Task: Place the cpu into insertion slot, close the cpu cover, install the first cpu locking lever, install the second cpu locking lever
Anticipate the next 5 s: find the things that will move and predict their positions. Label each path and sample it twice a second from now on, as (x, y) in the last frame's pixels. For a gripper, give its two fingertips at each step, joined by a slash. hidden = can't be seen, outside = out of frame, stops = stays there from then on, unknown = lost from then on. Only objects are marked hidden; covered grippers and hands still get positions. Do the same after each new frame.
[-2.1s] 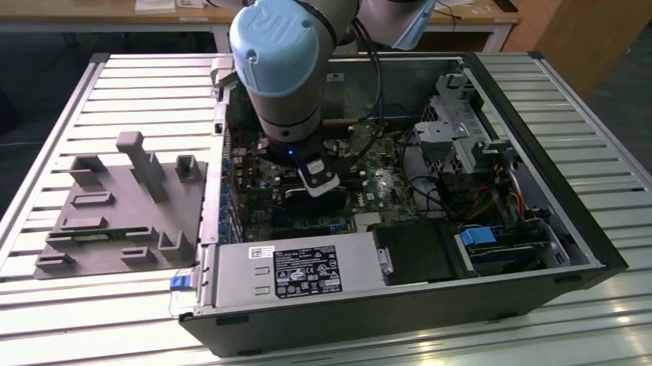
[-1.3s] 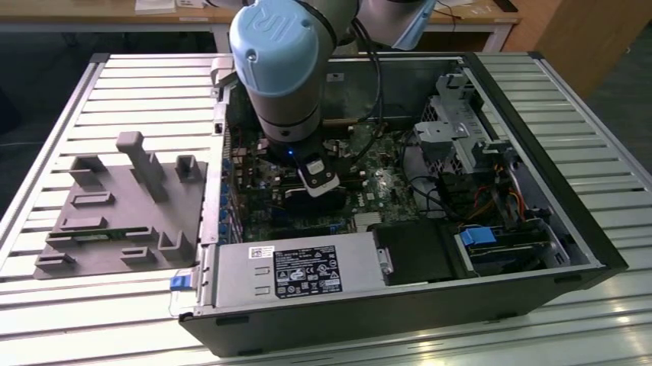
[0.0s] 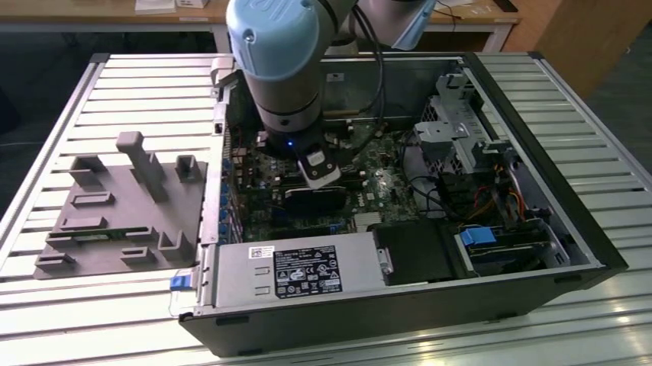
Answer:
gripper: (304, 168)/(304, 168) (305, 166)/(305, 166) (311, 166)/(311, 166) (319, 165)/(319, 165) (325, 165)/(324, 165) (325, 163)/(325, 163) (325, 162)/(325, 162) (325, 163)/(325, 163) (325, 159)/(325, 159) stops

